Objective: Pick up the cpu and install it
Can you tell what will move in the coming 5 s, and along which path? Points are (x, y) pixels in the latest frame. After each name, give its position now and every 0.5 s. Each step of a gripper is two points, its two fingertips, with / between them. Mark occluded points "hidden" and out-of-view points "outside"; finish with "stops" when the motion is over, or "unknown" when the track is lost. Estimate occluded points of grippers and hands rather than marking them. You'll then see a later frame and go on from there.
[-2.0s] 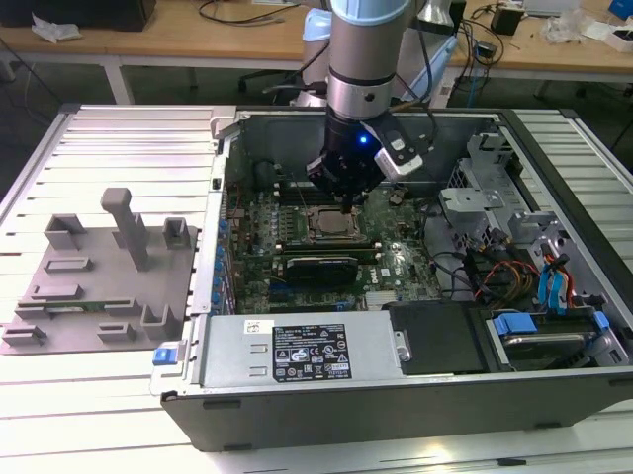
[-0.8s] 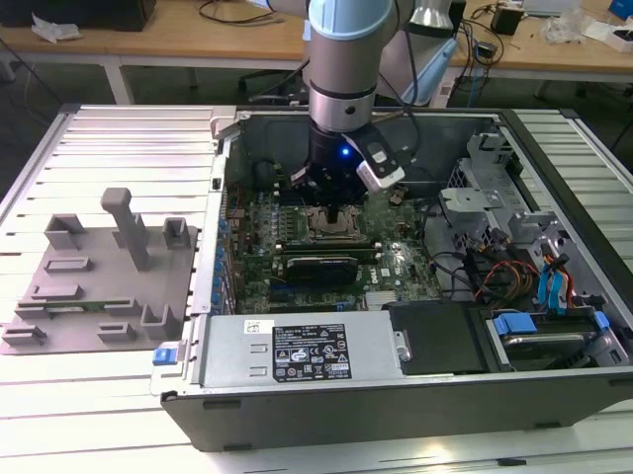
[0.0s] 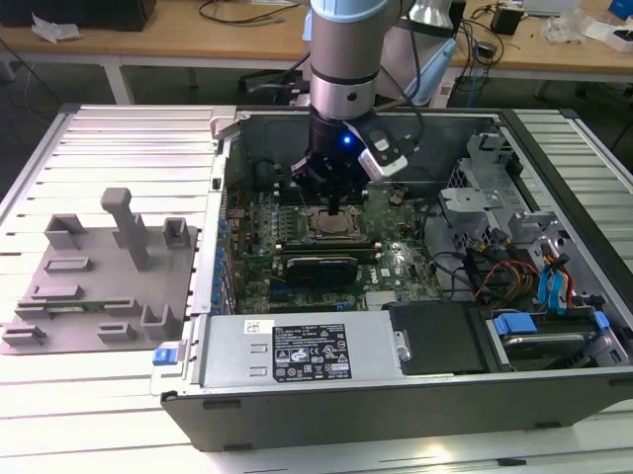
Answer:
gripper: (332, 214)/(331, 214) (333, 206)/(332, 206) (333, 206)/(332, 206) (333, 206)/(333, 206) (332, 205)/(332, 205) (322, 206)/(322, 206) (308, 206)/(308, 206) (301, 203)/(301, 203) (301, 203)/(300, 203) (301, 196)/(300, 196) (299, 194)/(298, 194)

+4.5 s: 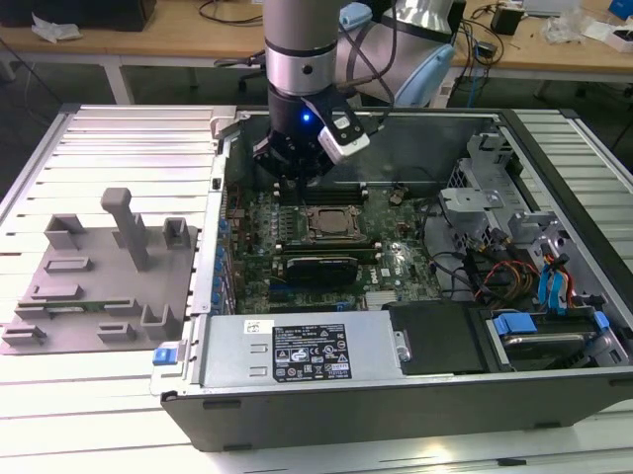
thin metal CPU socket lever: (300, 193) (300, 193) (300, 193) (300, 193) (300, 193) (300, 193) (300, 193) (303, 191) (308, 190) (312, 192) (316, 194)
gripper: (301, 196)/(300, 196) (299, 194)/(298, 194) (292, 194)/(292, 194) (290, 185)/(290, 185) (286, 178)/(285, 178) (285, 176)/(285, 176) (285, 179)/(285, 179) (292, 181)/(292, 181) (304, 181)/(303, 181) (311, 181)/(311, 181) (313, 184)/(312, 184)

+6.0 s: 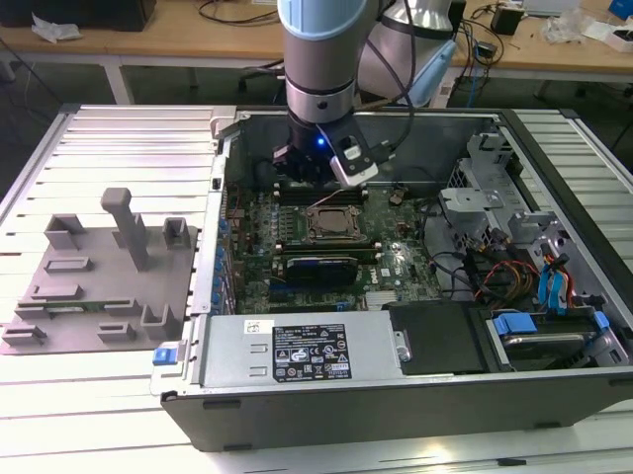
gripper: (319, 194)/(318, 194) (323, 197)/(322, 197) (327, 198)/(326, 198) (327, 197)/(326, 197) (327, 197)/(327, 197) (328, 197)/(328, 197) (330, 199)/(330, 199) stops

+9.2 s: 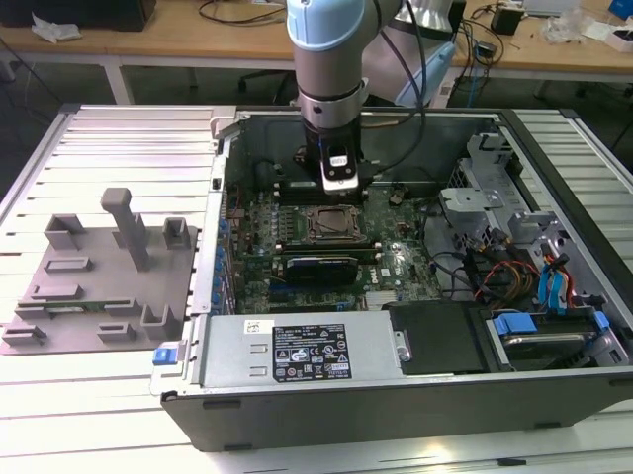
gripper: (337, 202)/(337, 202) (339, 210)/(338, 210) (340, 220)/(340, 220) (339, 219)/(339, 219) (341, 211)/(340, 211) (340, 209)/(340, 208) (331, 213)/(330, 213) (333, 214)/(333, 214) stops

